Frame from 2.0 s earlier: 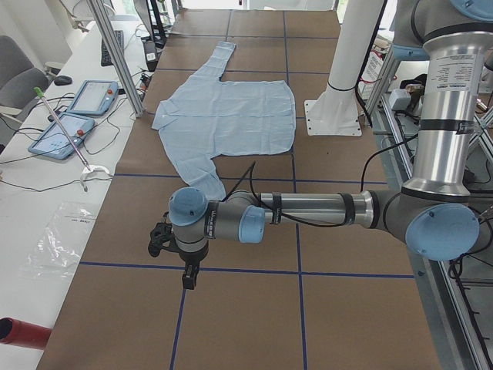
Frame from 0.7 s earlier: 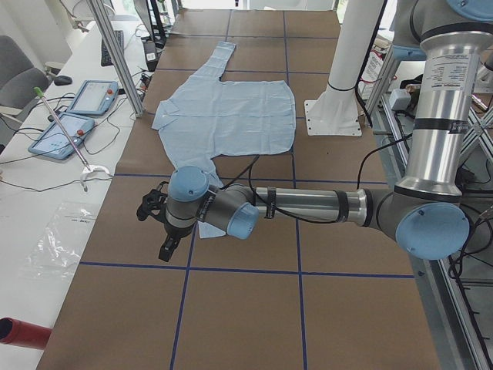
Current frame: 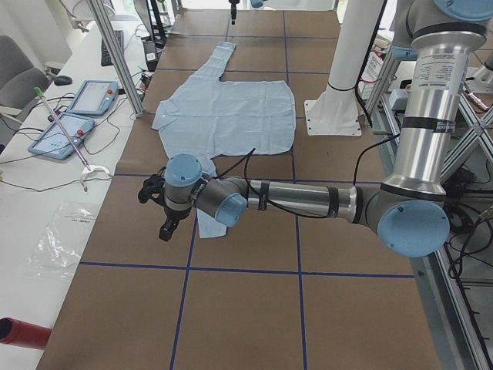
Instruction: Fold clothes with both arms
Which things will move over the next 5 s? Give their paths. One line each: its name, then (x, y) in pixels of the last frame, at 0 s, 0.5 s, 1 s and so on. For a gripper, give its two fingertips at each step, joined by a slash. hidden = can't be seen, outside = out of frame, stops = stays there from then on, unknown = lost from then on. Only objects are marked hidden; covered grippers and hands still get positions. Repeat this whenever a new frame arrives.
robot's right gripper: (234, 25)/(234, 19) (231, 36)/(230, 30) (231, 43)/(231, 37) (233, 46)/(233, 41) (233, 46)/(233, 43) (232, 46)/(232, 44) (231, 45)/(231, 45) (227, 41)/(227, 41) (212, 42)/(212, 42) (197, 52)/(197, 52) (189, 78)/(189, 78)

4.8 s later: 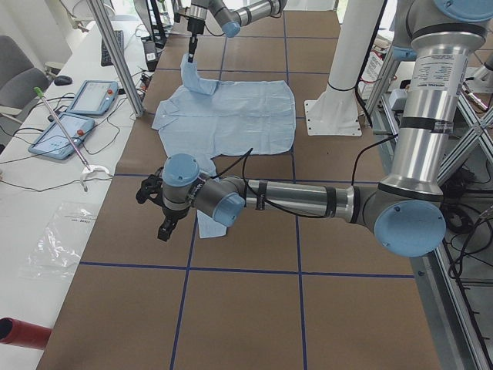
robot's left gripper: (167, 236)/(181, 214) (168, 239)/(181, 216) (168, 240)/(181, 218) (167, 241)/(180, 218) (168, 240)/(181, 217) (179, 227)/(186, 205) (196, 227)/(198, 207) (201, 235)/(202, 218) (210, 236)/(210, 222) (214, 237)/(214, 226) (214, 238)/(214, 227)
robot's right gripper: (190, 66)/(190, 66) (193, 93)/(193, 93) (202, 111)/(202, 111) (198, 123)/(198, 121) (200, 127)/(200, 118) (206, 116)/(206, 106) (210, 96)/(211, 87) (213, 91)/(214, 82) stops

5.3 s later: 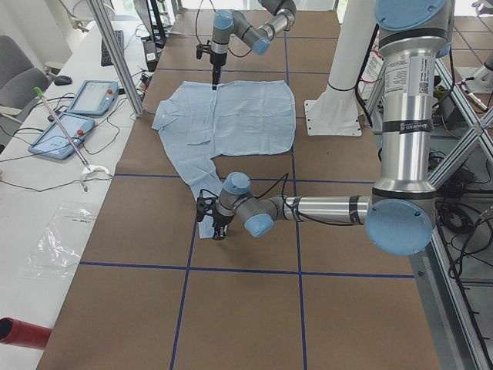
light blue long-sleeved shirt: (220, 129) (220, 129) (220, 129) (220, 129) (220, 129) (220, 128) (220, 127) (221, 125) (222, 123) stops
robot's left gripper: (215, 238)/(214, 227) (216, 238)/(215, 227) (216, 238)/(216, 228) (217, 237)/(217, 229) (217, 235)/(217, 229) (216, 228)/(216, 228) (214, 201)/(214, 200) (201, 150)/(201, 149) (196, 112)/(196, 112) (195, 90)/(195, 90) (191, 80)/(191, 80)
robot's right gripper: (215, 90)/(216, 81) (215, 90)/(216, 81) (216, 89)/(217, 79) (216, 88)/(217, 79) (215, 87)/(216, 78) (214, 84)/(215, 75) (217, 68)/(218, 59) (222, 50)/(220, 41) (226, 37)/(224, 29) stops

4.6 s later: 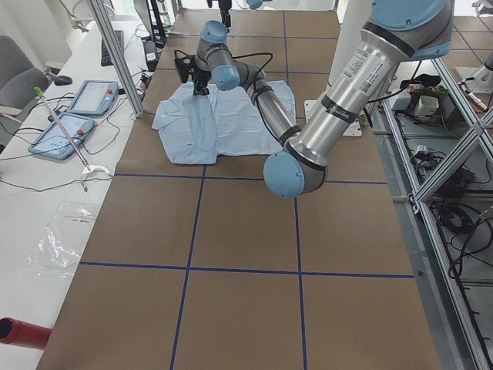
robot's left gripper: (194, 87)/(194, 87) (190, 77)/(189, 77) (192, 78)/(192, 78) (202, 82)/(202, 82) (209, 88)/(209, 88) (214, 83)/(211, 81) (221, 85)/(212, 71) (231, 100)/(225, 84) (243, 113)/(242, 96) (248, 113)/(247, 95) (249, 111)/(249, 94)
robot's right gripper: (229, 34)/(225, 26) (229, 34)/(226, 26) (229, 34)/(226, 26) (229, 34)/(226, 26) (229, 34)/(226, 26) (229, 34)/(226, 26) (228, 34)/(225, 26) (233, 39)/(231, 31) (244, 57)/(243, 50) (263, 74)/(263, 66) (274, 83)/(273, 73)

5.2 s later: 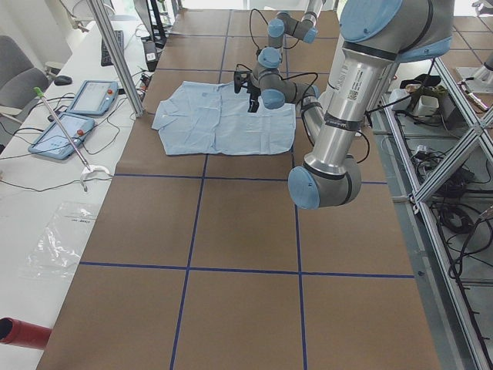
robot's left gripper: (249, 112)/(249, 94) (250, 112)/(249, 94) (250, 112)/(249, 95) (249, 112)/(249, 95) (249, 112)/(249, 95) (249, 113)/(248, 96) (253, 121)/(251, 104) (276, 142)/(273, 127) (283, 152)/(279, 138) (283, 154)/(280, 144) (283, 154)/(281, 146)
robot's right gripper: (276, 85)/(275, 75) (279, 86)/(278, 78) (280, 86)/(279, 79) (281, 86)/(281, 79) (281, 85)/(281, 81) (281, 83)/(281, 83) (281, 82)/(281, 82) (280, 82)/(280, 82) stops

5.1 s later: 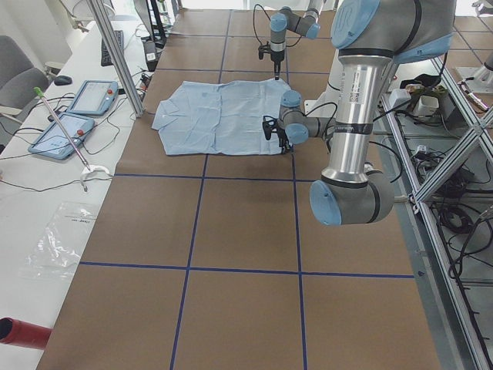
light blue long-sleeved shirt: (226, 119) (226, 119) (226, 119) (225, 118) (224, 118) (224, 117) (223, 117) (218, 117) (214, 116) (207, 117) (200, 117)
robot's left gripper: (283, 154)/(281, 147) (284, 154)/(282, 148) (283, 151)/(283, 150) (281, 149)/(281, 149) (276, 149)/(276, 149) (273, 147)/(273, 147) (271, 146)/(271, 146) (267, 142)/(267, 142) (257, 137)/(257, 137) (236, 127)/(236, 127) (205, 125)/(205, 125)
robot's right gripper: (278, 80)/(278, 80) (277, 80)/(277, 80) (276, 79)/(276, 79) (270, 76)/(270, 76) (267, 73)/(267, 73) (265, 71)/(265, 71) (263, 69)/(263, 69) (260, 66)/(260, 66) (250, 61)/(250, 61) (232, 57)/(232, 57) (209, 55)/(209, 55)

